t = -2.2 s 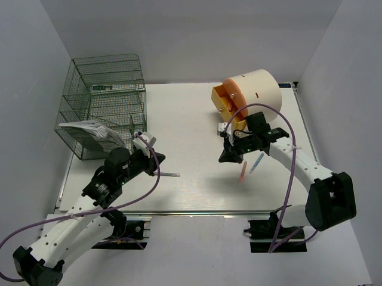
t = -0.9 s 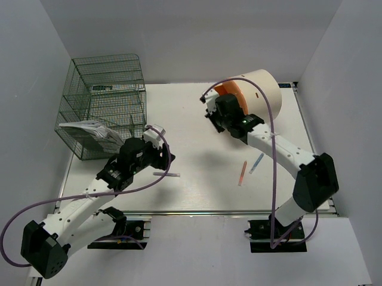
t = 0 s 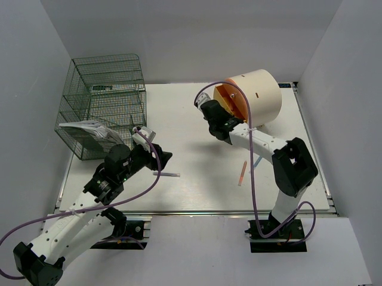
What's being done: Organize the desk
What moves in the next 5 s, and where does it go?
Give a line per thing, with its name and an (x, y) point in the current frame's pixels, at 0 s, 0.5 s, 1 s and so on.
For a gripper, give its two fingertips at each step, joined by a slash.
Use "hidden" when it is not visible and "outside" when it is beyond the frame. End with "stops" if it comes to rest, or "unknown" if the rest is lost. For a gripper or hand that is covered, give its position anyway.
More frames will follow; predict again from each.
yellow drawer: (231, 106) (236, 105) (241, 105) stops
pink pen: hidden hidden hidden hidden (229, 124) hidden hidden (229, 124) (229, 124) (229, 124) (221, 124)
robot's right gripper: (229, 115)/(229, 115) (236, 112)/(236, 112) (242, 109)/(242, 109) (243, 110)/(243, 110) (231, 118)/(235, 115) (230, 128)/(230, 128) (230, 129)/(230, 129) (232, 126)/(232, 126) (234, 125)/(234, 125) (232, 127)/(232, 127) (224, 128)/(224, 128)

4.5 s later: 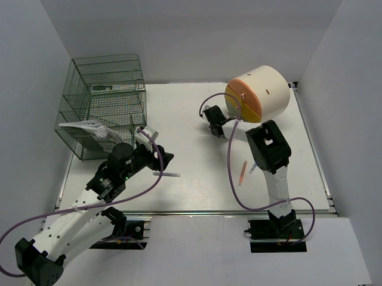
pink pen: (229, 124) (220, 124) (212, 124) (207, 124) (203, 123) hidden hidden hidden hidden hidden hidden
robot's left gripper: (161, 147)/(173, 155) (161, 147)/(173, 155) (162, 147)/(174, 155) (189, 142)/(190, 142) (216, 124)/(222, 126) (228, 117)/(238, 121) (230, 115)/(239, 118) (233, 119)/(240, 121) (236, 118)/(241, 119) (235, 119)/(238, 120) (227, 124)/(230, 125)
robot's right gripper: (232, 127)/(232, 127) (223, 128)/(223, 128) (222, 130)/(222, 130) (222, 109)/(227, 104) (242, 108)/(242, 107) (238, 113)/(241, 111) stops

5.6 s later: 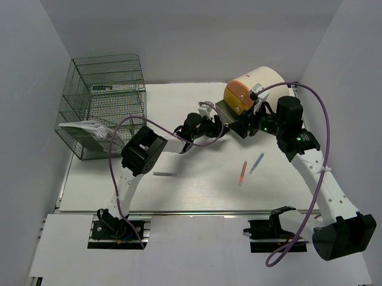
robot's left gripper: (220, 127)/(229, 129) (214, 124)/(214, 124) (161, 138)/(176, 145) (155, 139)/(171, 148) (155, 140)/(172, 148) (156, 140)/(172, 148) (155, 140)/(171, 148) (154, 140)/(170, 148) (154, 141)/(170, 149) (157, 145)/(173, 152) (159, 146)/(175, 152)
robot's right gripper: (228, 125)/(236, 117) (232, 138)/(232, 138) (245, 161)/(249, 154) (255, 166)/(252, 150) (255, 167)/(253, 163) (258, 167)/(254, 160) (259, 164)/(256, 160) (260, 164)/(259, 163) (249, 143)/(249, 142) (233, 122)/(234, 121) (237, 119)/(238, 118)

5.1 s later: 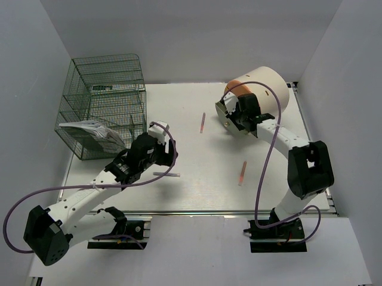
grey-purple pen: (167, 175) (167, 175) (167, 175) (167, 175) (166, 174) (169, 171) (178, 166) hidden hidden hidden hidden
robot's left gripper: (160, 148)/(177, 153) (160, 164)/(170, 158) (163, 176)/(170, 166) (165, 179)/(170, 169) (167, 177)/(171, 171) (169, 178)/(170, 176) (190, 156)/(192, 155) (226, 115)/(227, 114) (232, 116)/(233, 115) (234, 116)/(238, 111) (210, 119)/(214, 118)
robot's right gripper: (236, 122)/(238, 120) (231, 119)/(246, 108) (227, 134)/(227, 134) (229, 132)/(229, 132) (232, 131)/(232, 131) (234, 130)/(234, 130) (239, 126)/(239, 126) (258, 118)/(258, 118) (260, 117)/(260, 117) (256, 118)/(260, 116) (240, 143)/(241, 141)

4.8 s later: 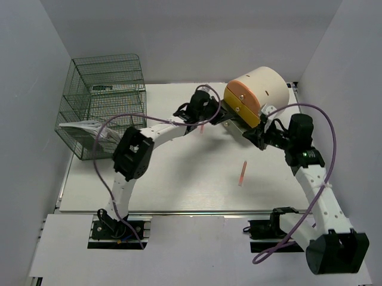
robot's left gripper: (232, 115)/(232, 115) (174, 130)/(188, 136) (159, 137)/(174, 143) (157, 135)/(172, 142) (157, 135)/(172, 142) (158, 135)/(173, 142) (158, 136)/(174, 143) (163, 139)/(178, 146) (186, 144)/(186, 144) (200, 119)/(210, 120) (199, 120)/(205, 120)
robot's right gripper: (243, 133)/(243, 133) (235, 166)/(242, 158) (242, 173)/(245, 171) (239, 174)/(245, 171) (242, 171)/(242, 171) (226, 118)/(226, 118) (232, 107)/(232, 107) (233, 113)/(238, 109) (223, 125)/(224, 125) (234, 128)/(237, 126) (237, 126)/(240, 124)

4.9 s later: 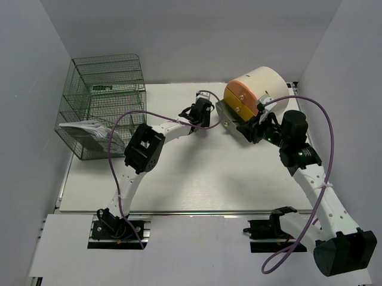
pink pen: hidden hidden hidden (217, 107) (225, 109) (232, 115) hidden hidden hidden hidden hidden
robot's left gripper: (199, 120)/(206, 121) (200, 122)/(206, 123) (200, 126)/(200, 126) (215, 110)/(215, 110) (227, 112)/(227, 112) (230, 109)/(232, 107) (232, 111)/(234, 109) (191, 115)/(202, 115) (160, 140)/(174, 147) (156, 137)/(171, 145) (155, 137)/(170, 145)
robot's right gripper: (237, 126)/(240, 124) (239, 125)/(242, 123) (240, 125)/(243, 123) (243, 124)/(246, 122) (247, 122)/(250, 120) (249, 120)/(253, 119) (248, 123)/(253, 119) (229, 140)/(229, 140) (231, 129)/(231, 129) (239, 122)/(239, 122) (241, 119)/(241, 119)

